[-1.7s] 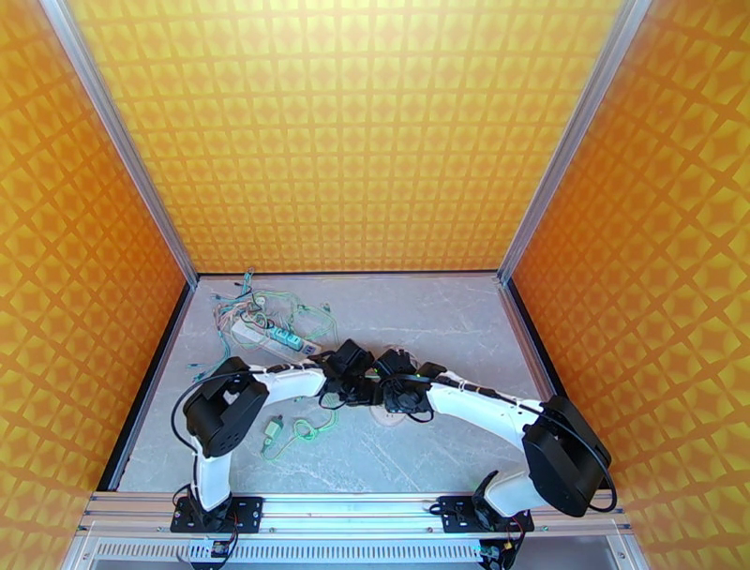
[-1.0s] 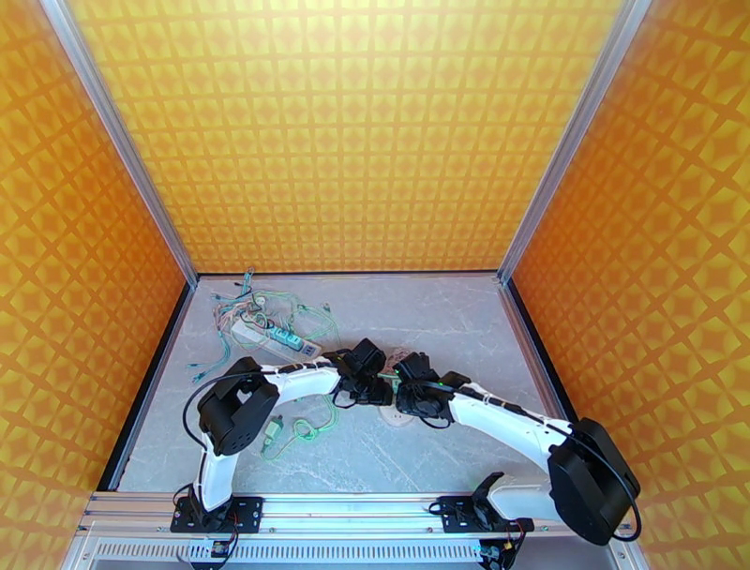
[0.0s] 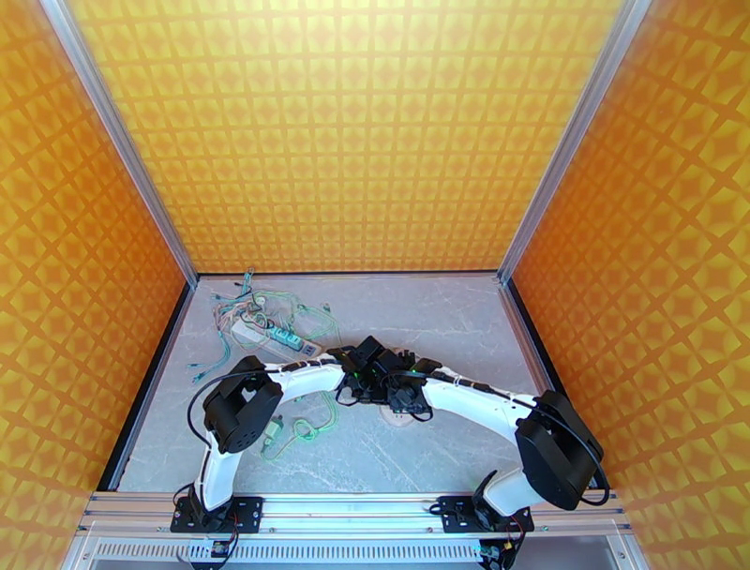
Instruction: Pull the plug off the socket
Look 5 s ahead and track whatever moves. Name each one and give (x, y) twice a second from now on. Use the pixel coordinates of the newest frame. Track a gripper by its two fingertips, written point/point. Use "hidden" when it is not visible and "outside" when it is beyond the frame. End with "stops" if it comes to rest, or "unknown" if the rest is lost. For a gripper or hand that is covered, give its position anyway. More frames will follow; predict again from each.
teal charger plug: (397, 391) (402, 391) (404, 391) (403, 391) (407, 391) (408, 391) (388, 389) (357, 391) (346, 402) (351, 406) (352, 407)
left gripper: (393, 403)/(393, 389) (395, 403)/(396, 390) (396, 403)/(397, 391) (396, 405)/(397, 392) (396, 408)/(397, 395) (390, 408)/(391, 395) (361, 405)/(362, 389) (332, 402)/(332, 385) (313, 390)/(312, 373) (320, 387)/(319, 371) (356, 393)/(356, 377)
right gripper: (393, 400)/(393, 383) (398, 401)/(398, 383) (399, 401)/(399, 383) (396, 401)/(396, 383) (399, 401)/(399, 383) (399, 400)/(399, 383) (378, 395)/(378, 379) (348, 397)/(348, 382) (340, 405)/(340, 390) (349, 406)/(348, 387) (379, 397)/(378, 379)

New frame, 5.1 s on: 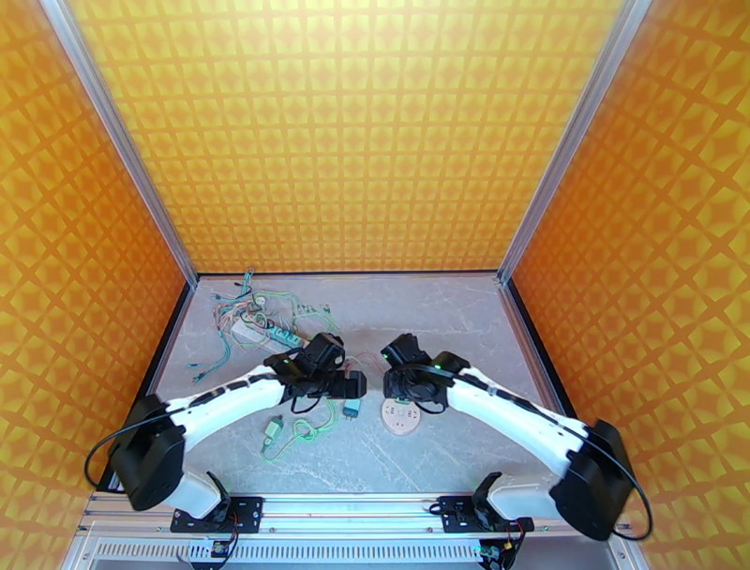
round white socket: (401, 415) (401, 415) (401, 415) (401, 415) (402, 415) (404, 414) (401, 410) (397, 404) stops
left gripper: (364, 394)/(364, 379) (371, 393)/(371, 378) (377, 397)/(377, 382) (381, 400)/(381, 385) (377, 400)/(377, 385) (385, 408)/(387, 393) (389, 409)/(389, 394) (391, 408)/(389, 393) stops
right gripper: (386, 395)/(386, 376) (391, 395)/(413, 396) (392, 395)/(413, 396) (393, 394)/(413, 395) (394, 394)/(414, 395) (396, 394)/(416, 395) (395, 389)/(415, 393) (393, 383)/(413, 389) stops

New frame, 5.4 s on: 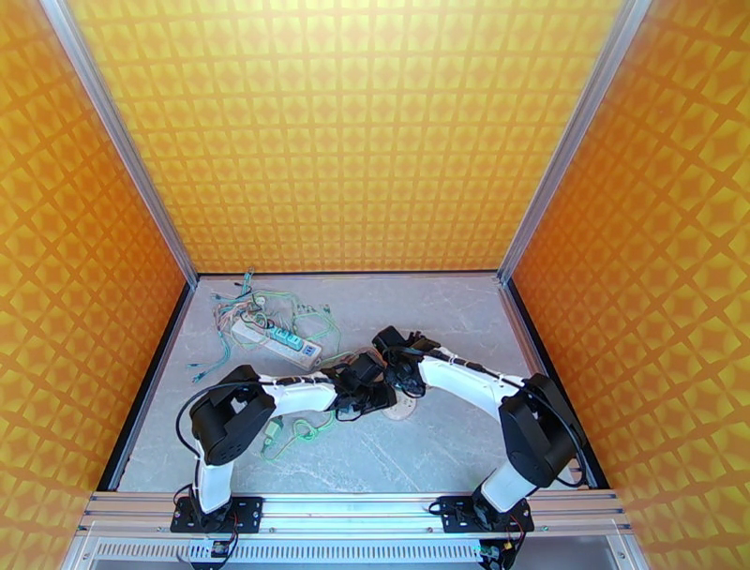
right gripper: (393, 379)/(413, 386) (393, 378)/(413, 385) (395, 378)/(415, 385) (394, 377)/(414, 384) (396, 376)/(416, 384) (401, 376)/(421, 385) (400, 374)/(420, 381) (404, 375)/(424, 383) stops

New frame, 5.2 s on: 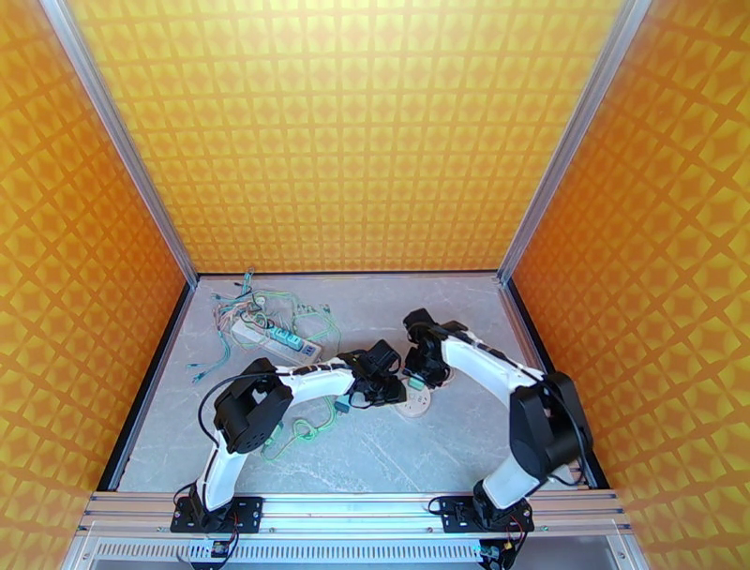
green plug with pink cable: (417, 381) (412, 378) (421, 381) (423, 382) (421, 380) (421, 378) (424, 377) (416, 373) hidden hidden (404, 334)
left gripper: (407, 400)/(403, 387) (406, 400)/(403, 387) (409, 402)/(407, 389) (411, 402)/(409, 389) (411, 402)/(409, 389) (411, 403)/(410, 390) (414, 404)/(413, 391) (409, 404)/(408, 391) (376, 396)/(374, 380) (343, 388)/(340, 370) (318, 374)/(315, 356)
right gripper: (408, 374)/(428, 383) (403, 372)/(423, 378) (411, 375)/(431, 383) (414, 374)/(434, 384) (412, 373)/(432, 380) (412, 372)/(432, 378) (415, 369)/(434, 378) (408, 362)/(426, 371) (403, 347)/(420, 355) (397, 333)/(414, 339) (392, 328)/(398, 318)

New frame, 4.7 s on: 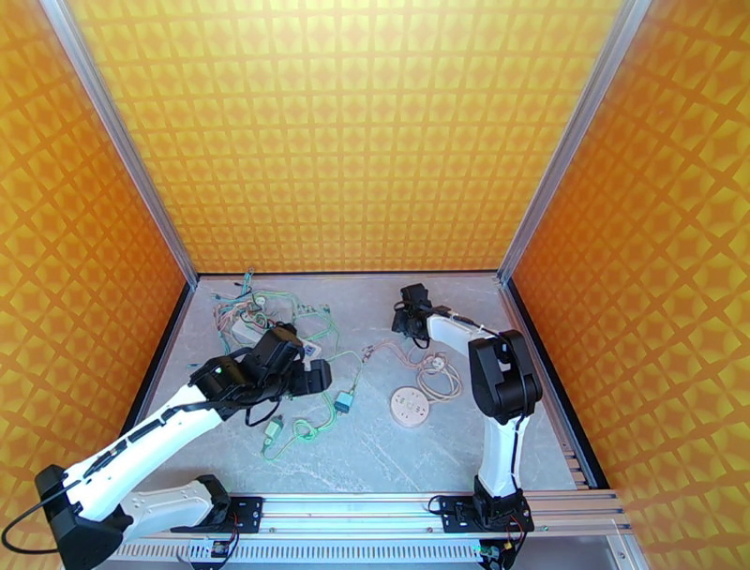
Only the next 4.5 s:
teal charger plug: (343, 402) (343, 402) (343, 402) (343, 402) (343, 402) (347, 407) (354, 418) (355, 419) (355, 419) (367, 408)
white power strip with plugs: (277, 341) (277, 341) (277, 341) (279, 342) (293, 346) (314, 354) (333, 364) (332, 367) stops
left gripper: (329, 385)/(327, 366) (309, 367)/(309, 350) (289, 351)/(304, 339) (292, 351)/(309, 338) (302, 358)/(320, 348) (316, 370)/(336, 364) (325, 385)/(347, 383) (321, 388)/(345, 388) (321, 388)/(345, 388) (318, 393)/(341, 394)
right gripper: (395, 327)/(411, 333) (392, 330)/(395, 315) (398, 342)/(403, 325) (407, 357)/(411, 339) (406, 358)/(411, 341) (403, 358)/(408, 341) (394, 361)/(398, 344) (361, 387)/(363, 371) (359, 386)/(361, 378) (397, 375)/(402, 372)

